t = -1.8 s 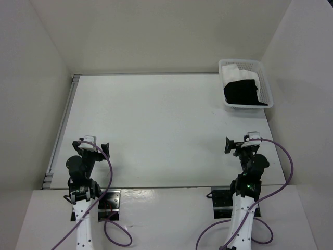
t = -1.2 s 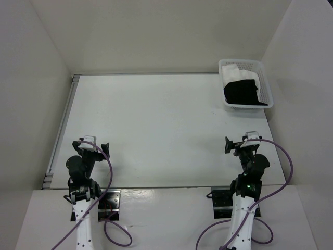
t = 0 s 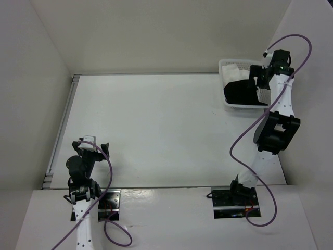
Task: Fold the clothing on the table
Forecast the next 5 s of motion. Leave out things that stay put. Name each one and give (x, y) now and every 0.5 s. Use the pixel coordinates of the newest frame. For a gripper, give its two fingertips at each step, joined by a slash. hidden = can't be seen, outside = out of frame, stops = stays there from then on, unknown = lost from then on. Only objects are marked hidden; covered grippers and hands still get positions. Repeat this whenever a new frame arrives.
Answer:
black skirt: (242, 93) (242, 93) (242, 93) (242, 93) (243, 93) (243, 94) (243, 95) (236, 82) (199, 107) (185, 124) (185, 124)
robot's right gripper: (248, 87)/(266, 88) (242, 97)/(258, 97) (243, 102)/(255, 102) (248, 103)/(248, 103) (241, 101)/(256, 100) (243, 107)/(251, 106) (248, 103)/(248, 103) (230, 65)/(230, 65) (195, 96)/(203, 90) (203, 118)/(215, 112) (204, 123)/(217, 117)

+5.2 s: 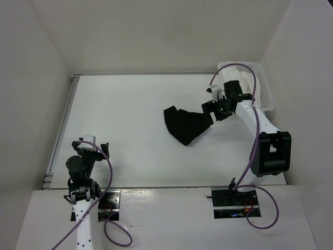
black skirt: (185, 124) (185, 124) (185, 124) (185, 124) (185, 124) (185, 124) (185, 123) (185, 118) (185, 110) (162, 96) (146, 110)
robot's left gripper: (89, 140)/(107, 142) (63, 106)/(86, 106) (40, 49)/(64, 46) (65, 64)/(84, 66) (81, 97)/(100, 102) (78, 123)/(97, 125) (88, 116)/(106, 117) (110, 110)/(126, 112) (110, 111)/(126, 114) stops
robot's right gripper: (204, 124)/(217, 118) (201, 125)/(212, 120) (200, 122)/(210, 116) (202, 119)/(213, 114) (201, 116)/(212, 112) (201, 121)/(212, 117) (200, 119)/(211, 115) (195, 123)/(202, 118) (194, 98)/(194, 98) (151, 98)/(162, 83) (166, 134)/(174, 120)

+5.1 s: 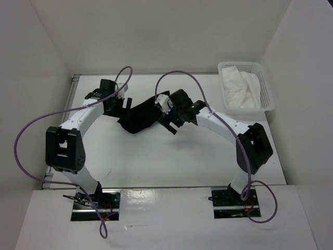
black skirt: (143, 114) (142, 115) (149, 112) (163, 104) (150, 117) (137, 130) (131, 135) (131, 135) (133, 135) (135, 134) (137, 133)
robot's left gripper: (115, 115)/(129, 118) (122, 125)/(130, 127) (123, 125)/(123, 125) (146, 91)/(146, 91) (117, 130)/(117, 130) (104, 135)/(106, 135) (105, 136)/(108, 137) (106, 137)/(108, 137) (107, 137)/(109, 138) stops
robot's right gripper: (169, 130)/(178, 116) (174, 130)/(184, 117) (174, 129)/(184, 116) (184, 119)/(196, 108) (181, 120)/(194, 109) (167, 134)/(176, 121) (159, 138)/(167, 124) (155, 143)/(161, 131) (153, 124)/(153, 124) (149, 129)/(156, 117) (153, 136)/(160, 124)

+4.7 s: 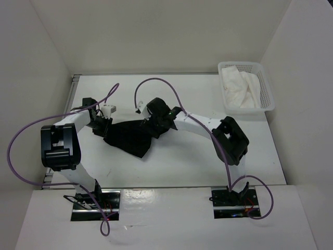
black skirt: (135, 134) (138, 132) (140, 129) (143, 126) (143, 126) (143, 126) (143, 126) (144, 121) (145, 116) (145, 114) (149, 111)
robot's left gripper: (108, 137)/(111, 138) (109, 137)/(111, 138) (110, 137)/(113, 138) (116, 137)/(118, 138) (106, 135)/(112, 136) (97, 132)/(109, 134) (101, 134)/(110, 135) (104, 133)/(113, 135) (113, 131)/(122, 133) (112, 125)/(120, 127) (115, 114)/(122, 116)
robot's right gripper: (152, 133)/(159, 121) (153, 138)/(160, 126) (154, 128)/(154, 128) (128, 89)/(140, 78) (141, 104)/(153, 96) (146, 141)/(156, 128) (152, 147)/(160, 134) (160, 140)/(168, 127) (163, 132)/(172, 119) stops

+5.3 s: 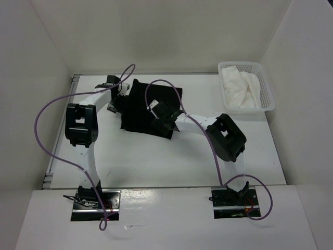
robot's left gripper: (116, 112)/(123, 114) (112, 125)/(120, 126) (119, 127)/(126, 127) (120, 125)/(127, 125) (115, 125)/(122, 126) (113, 128)/(120, 129) (115, 125)/(122, 126) (117, 128)/(125, 129) (115, 128)/(123, 130) (121, 130)/(122, 130) (122, 131)/(122, 131)
robot's right gripper: (167, 128)/(177, 117) (169, 114)/(182, 103) (172, 124)/(184, 112) (172, 124)/(184, 112) (172, 124)/(183, 112) (172, 124)/(183, 113) (172, 124)/(183, 113) (172, 124)/(183, 113) (172, 125)/(183, 113) (172, 126)/(184, 114) (175, 127)/(186, 120)

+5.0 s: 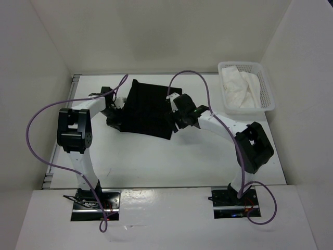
black skirt: (151, 109) (153, 111) (154, 112) (155, 113) (155, 113) (155, 113) (155, 113) (155, 113) (156, 109) (159, 115) (163, 121)
robot's left gripper: (122, 130)/(122, 130) (126, 134)/(126, 134) (133, 139)/(133, 139) (133, 139)/(133, 139) (133, 139)/(133, 139) (133, 139)/(133, 139) (133, 139)/(133, 139) (132, 139)/(132, 139) (129, 122)/(129, 122) (126, 104)/(126, 104) (115, 108)/(115, 108)
robot's right gripper: (173, 128)/(185, 121) (175, 128)/(185, 125) (174, 130)/(184, 127) (179, 129)/(187, 127) (179, 132)/(186, 130) (178, 134)/(184, 132) (175, 135)/(180, 133) (177, 134)/(177, 134) (179, 116)/(179, 116) (182, 103)/(182, 103) (192, 101)/(192, 101)

